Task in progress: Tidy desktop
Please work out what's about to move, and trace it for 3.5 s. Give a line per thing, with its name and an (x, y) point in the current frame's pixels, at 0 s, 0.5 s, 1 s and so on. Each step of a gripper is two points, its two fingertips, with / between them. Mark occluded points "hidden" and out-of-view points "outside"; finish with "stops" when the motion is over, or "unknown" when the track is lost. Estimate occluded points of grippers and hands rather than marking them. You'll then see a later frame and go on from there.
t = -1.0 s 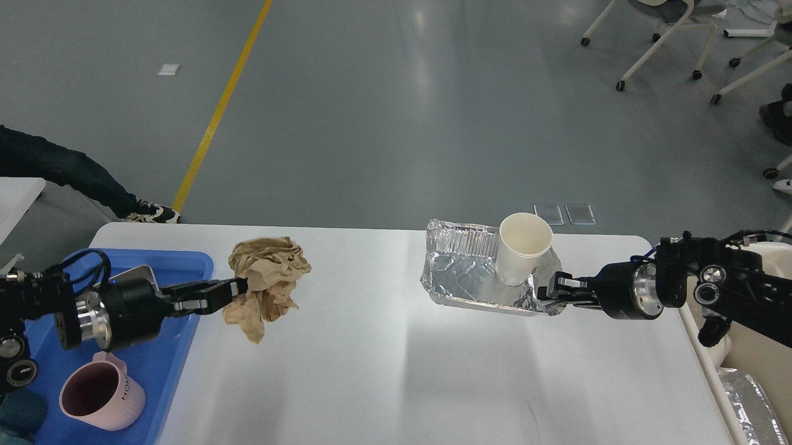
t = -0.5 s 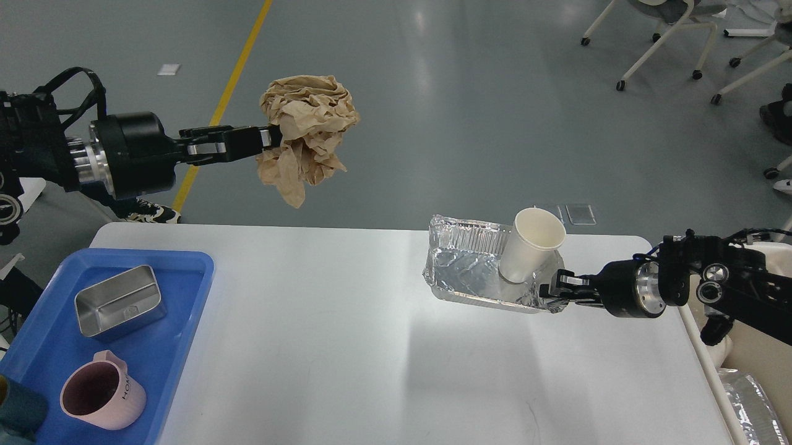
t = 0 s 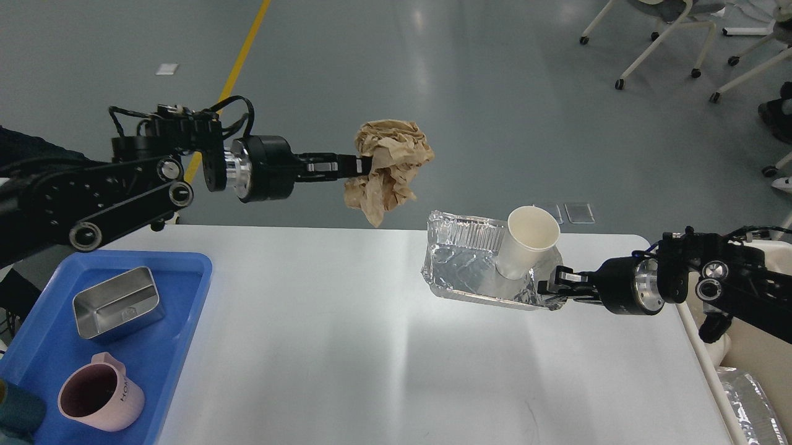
crumpled brown paper: (389, 167) (463, 218) (477, 237) (504, 212) (628, 193) (735, 287) hidden (739, 344)
aluminum foil tray: (490, 262) (493, 263) (493, 255) (513, 233) (623, 213) (737, 301) hidden hidden
white paper cup: (527, 241) (530, 240) (540, 233) (571, 227) (682, 235) (769, 315) hidden hidden
robot's left gripper: (371, 159)/(370, 159) (451, 213)/(446, 213) (460, 226)/(424, 229) (393, 111)/(382, 149) (184, 115)/(236, 146) (163, 172)/(216, 189) (151, 177)/(203, 198) (132, 193)/(188, 210)
robot's right gripper: (535, 285)/(535, 285) (538, 283)/(538, 283) (536, 278)/(536, 278) (548, 262)/(548, 262) (645, 255)/(645, 255) (791, 290)/outside (663, 237)/(655, 281) (617, 168)/(569, 196)

